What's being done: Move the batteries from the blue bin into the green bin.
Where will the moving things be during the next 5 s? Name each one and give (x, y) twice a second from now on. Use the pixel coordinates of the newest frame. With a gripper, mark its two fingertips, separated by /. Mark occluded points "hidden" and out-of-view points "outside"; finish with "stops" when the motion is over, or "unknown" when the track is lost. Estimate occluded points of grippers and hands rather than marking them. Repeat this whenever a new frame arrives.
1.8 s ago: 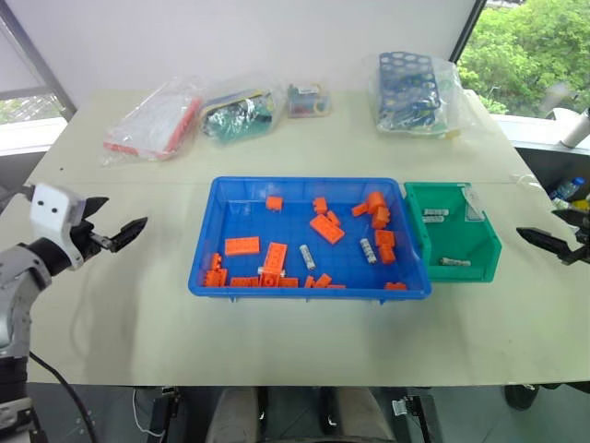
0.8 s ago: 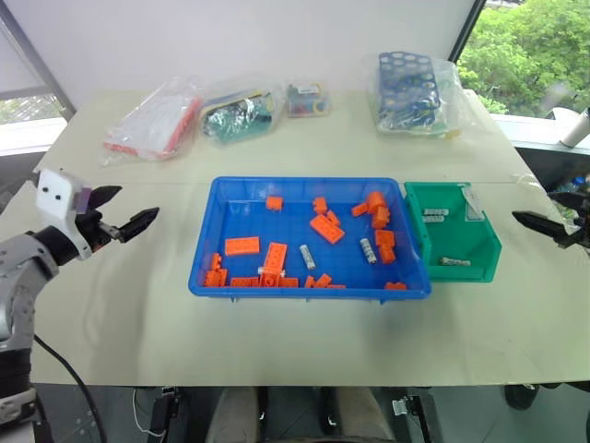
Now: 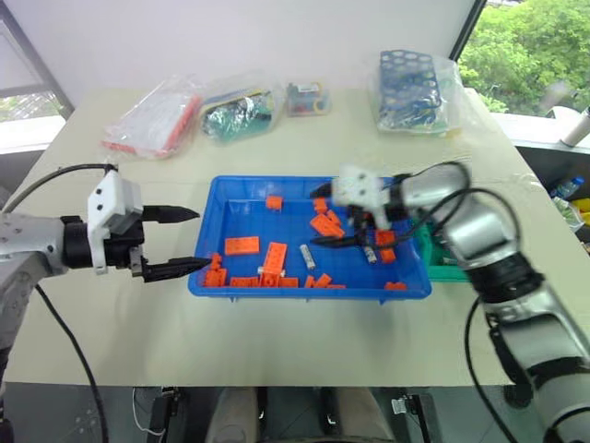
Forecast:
white battery: (271, 271) (271, 271) (271, 271) (271, 271) (271, 271) (271, 271) (271, 271) (271, 267) (328, 239) (437, 210) hidden
long orange toy brick: (275, 258) (275, 258) (267, 252) (261, 245) (261, 245) (260, 246) (260, 246) (261, 244) stops
left gripper: (200, 215)/(212, 262) (202, 219)/(214, 264) (201, 216)/(214, 261) (202, 207)/(217, 252) (205, 208)/(219, 253) (208, 209)/(221, 255) (210, 210)/(223, 256) (212, 211)/(225, 257) (221, 213)/(233, 258) (232, 214)/(241, 260) (235, 212)/(245, 256)
right gripper: (310, 194)/(310, 241) (284, 221)/(291, 263) (266, 228)/(271, 261) (263, 221)/(266, 244) (269, 231)/(271, 254) (275, 242)/(276, 263) (280, 251)/(281, 273) (280, 256)/(280, 271) (337, 236)/(335, 245) (437, 215)/(430, 223) (385, 228)/(376, 240)

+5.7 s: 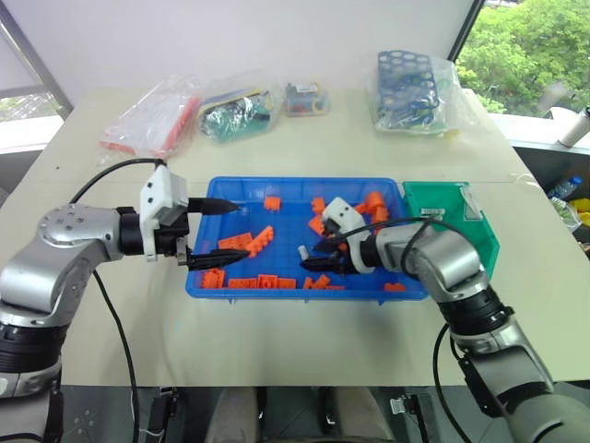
white battery: (307, 257) (339, 224) (441, 192) (447, 254) hidden hidden hidden hidden hidden hidden hidden
left gripper: (240, 208)/(251, 252) (241, 208)/(252, 253) (244, 209)/(254, 254) (250, 205)/(260, 249) (249, 208)/(259, 252) (249, 207)/(259, 251) (249, 205)/(260, 250) (249, 204)/(260, 248) (247, 203)/(259, 247) (250, 200)/(262, 244) (254, 201)/(265, 246)
right gripper: (313, 247)/(301, 264) (342, 219)/(335, 229) (441, 190)/(434, 196) (430, 186)/(413, 199) (374, 233)/(360, 246) (368, 236)/(355, 251) (361, 239)/(350, 257) (353, 242)/(345, 262) (357, 216)/(340, 243) (365, 207)/(344, 238) (362, 220)/(348, 255)

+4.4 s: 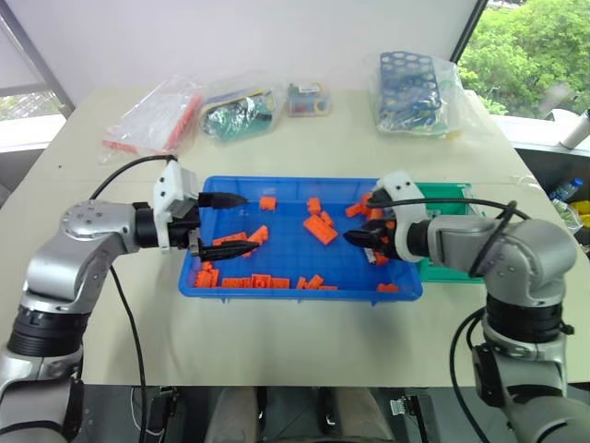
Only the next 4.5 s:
white battery: (369, 251) (367, 249) (366, 248) (366, 248) (356, 252) (343, 256) (333, 265) (323, 274) (329, 276) (340, 250)
right gripper: (366, 205)/(343, 234) (363, 217)/(348, 251) (358, 216)/(348, 252) (357, 220)/(353, 251) (345, 231)/(346, 257) (334, 233)/(336, 251) (328, 242)/(325, 262) (323, 250)/(313, 273) (325, 258)/(317, 272) (332, 237)/(325, 246)

